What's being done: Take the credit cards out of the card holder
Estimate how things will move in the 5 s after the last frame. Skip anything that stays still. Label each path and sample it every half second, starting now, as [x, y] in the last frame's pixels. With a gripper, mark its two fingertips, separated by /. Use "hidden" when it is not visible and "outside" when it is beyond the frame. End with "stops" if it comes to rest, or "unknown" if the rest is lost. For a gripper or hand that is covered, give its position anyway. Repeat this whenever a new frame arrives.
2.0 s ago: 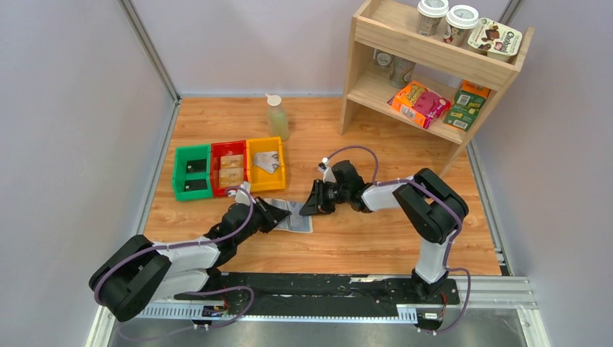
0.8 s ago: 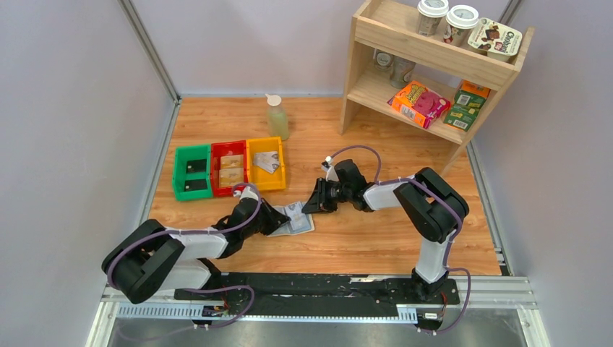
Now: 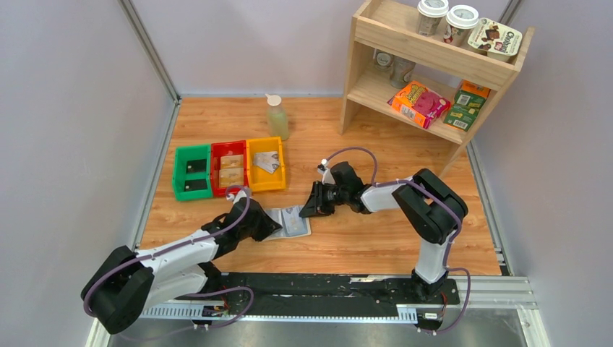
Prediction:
silver credit card: [294, 221] [295, 222] [294, 222] [294, 222] [294, 221] [294, 220] [293, 220] [291, 220] [286, 219] [281, 218] [274, 214]
robot's left gripper: [280, 226]/[280, 226] [282, 225]/[282, 225] [282, 223]/[288, 217] [286, 221]/[289, 219] [289, 217]/[290, 217] [290, 218]/[294, 215] [293, 215]/[295, 213] [294, 219]/[296, 218] [291, 219]/[291, 219] [289, 219]/[289, 219] [274, 220]/[274, 220]

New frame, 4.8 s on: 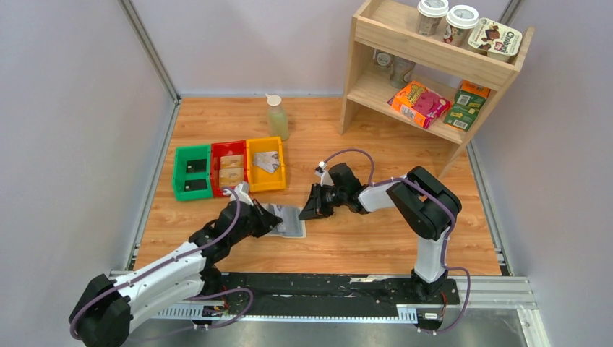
silver credit card: [278, 218] [270, 209] [283, 206] [289, 212] [285, 200] [279, 176] [273, 158] [267, 165] stops
robot's left gripper: [281, 218]/[281, 218] [269, 209]/[269, 209] [280, 204]/[280, 204] [287, 215]/[287, 215] [284, 208]/[284, 208] [217, 168]/[241, 175] [183, 169]/[210, 166] [183, 169]/[210, 167] [207, 167]/[232, 167] [260, 192]/[279, 194] [260, 220]/[276, 218]
robot's right gripper: [300, 217]/[302, 217] [301, 216]/[303, 216] [304, 205]/[317, 196] [303, 215]/[304, 198] [298, 207]/[298, 207] [290, 175]/[290, 175] [281, 153]/[281, 153] [266, 162]/[269, 162] [273, 157]/[295, 155] [301, 193]/[322, 187] [300, 218]/[313, 215]

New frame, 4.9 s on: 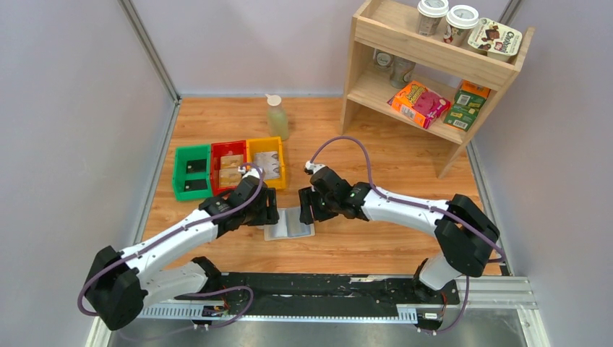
robot's left gripper: [259, 217]/[277, 216] [266, 226]/[271, 225] [275, 227]/[275, 227] [279, 228]/[279, 228] [280, 228]/[280, 228] [274, 230]/[274, 230] [275, 230]/[275, 230] [278, 229]/[278, 229] [280, 229]/[280, 229] [268, 232]/[275, 229] [260, 233]/[277, 224]
robot's right gripper: [302, 219]/[316, 214] [297, 220]/[309, 217] [300, 223]/[311, 220] [299, 224]/[311, 221] [293, 225]/[306, 221] [297, 223]/[311, 218] [296, 225]/[309, 221] [292, 227]/[304, 223] [283, 228]/[293, 223] [275, 232]/[286, 227] [291, 219]/[307, 213]

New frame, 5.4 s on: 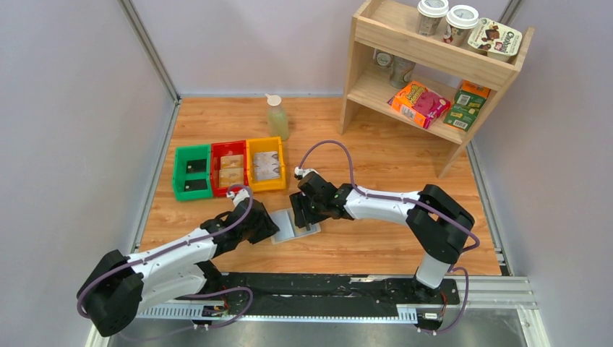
robot's left gripper: [270, 232]/[278, 228] [275, 231]/[277, 230] [277, 232]/[279, 231] [275, 231]/[278, 230] [278, 221]/[281, 219] [280, 224]/[281, 224] stops
robot's right gripper: [297, 223]/[312, 217] [297, 222]/[310, 217] [290, 223]/[307, 216] [289, 217]/[307, 209] [291, 213]/[301, 210] [292, 219]/[299, 217] stops

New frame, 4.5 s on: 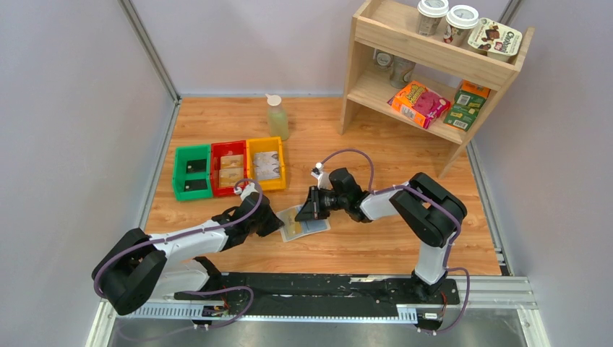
gold credit card: [294, 223] [296, 223] [297, 223] [298, 224] [299, 224] [301, 223] [302, 223] [303, 223] [308, 221] [322, 212] [323, 193]
robot's left gripper: [283, 224]/[283, 224] [284, 223]/[284, 223] [284, 224]/[286, 223] [287, 219]/[289, 219] [289, 221]/[289, 221] [290, 222]/[290, 222] [290, 222]/[290, 222] [291, 222]/[291, 222] [291, 222]/[291, 222] [289, 223]/[291, 222] [292, 202]/[306, 197]
robot's right gripper: [295, 218]/[295, 218] [297, 217]/[297, 217] [300, 216]/[300, 216] [300, 219]/[300, 219] [303, 218]/[303, 218] [305, 216]/[306, 217] [306, 216]/[306, 216] [309, 214]/[309, 214] [305, 214]/[305, 214] [325, 204]/[325, 204] [330, 186]/[330, 186]

